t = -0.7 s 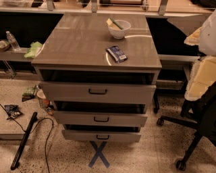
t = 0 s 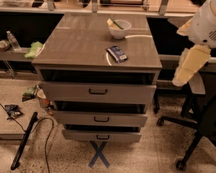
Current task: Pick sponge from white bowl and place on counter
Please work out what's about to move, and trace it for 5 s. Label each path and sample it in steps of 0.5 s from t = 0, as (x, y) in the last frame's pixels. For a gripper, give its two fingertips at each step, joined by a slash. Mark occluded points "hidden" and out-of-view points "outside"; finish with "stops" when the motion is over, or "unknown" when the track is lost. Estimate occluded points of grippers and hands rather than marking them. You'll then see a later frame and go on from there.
robot gripper with yellow fingers: (177, 83)/(178, 32) (161, 66)/(160, 32) (144, 48)/(143, 33) (132, 37)/(131, 33) (123, 34)/(121, 31) (111, 29)/(110, 26) (102, 27)/(101, 24) (99, 30)/(98, 27) (97, 33)/(96, 31) (96, 35)/(94, 32) (97, 33)/(95, 30)

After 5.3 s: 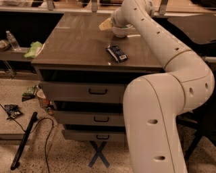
yellow and green sponge: (118, 24) (118, 23) (117, 23) (123, 14) (126, 8) (126, 10) (123, 20) (118, 31) (113, 36) (104, 41) (94, 46)
white bowl: (122, 28) (121, 28) (120, 28) (118, 28) (115, 29) (115, 29) (115, 29) hidden hidden hidden (115, 29)
robot gripper with yellow fingers: (101, 29)/(100, 26) (106, 26)/(104, 22) (108, 25)/(106, 22) (115, 10)/(114, 7) (117, 3)/(116, 1) (117, 5)/(115, 2) (112, 14)/(110, 10) (107, 26)/(105, 22) (102, 33)/(100, 29) (99, 35)/(97, 32) (97, 38)/(95, 34)

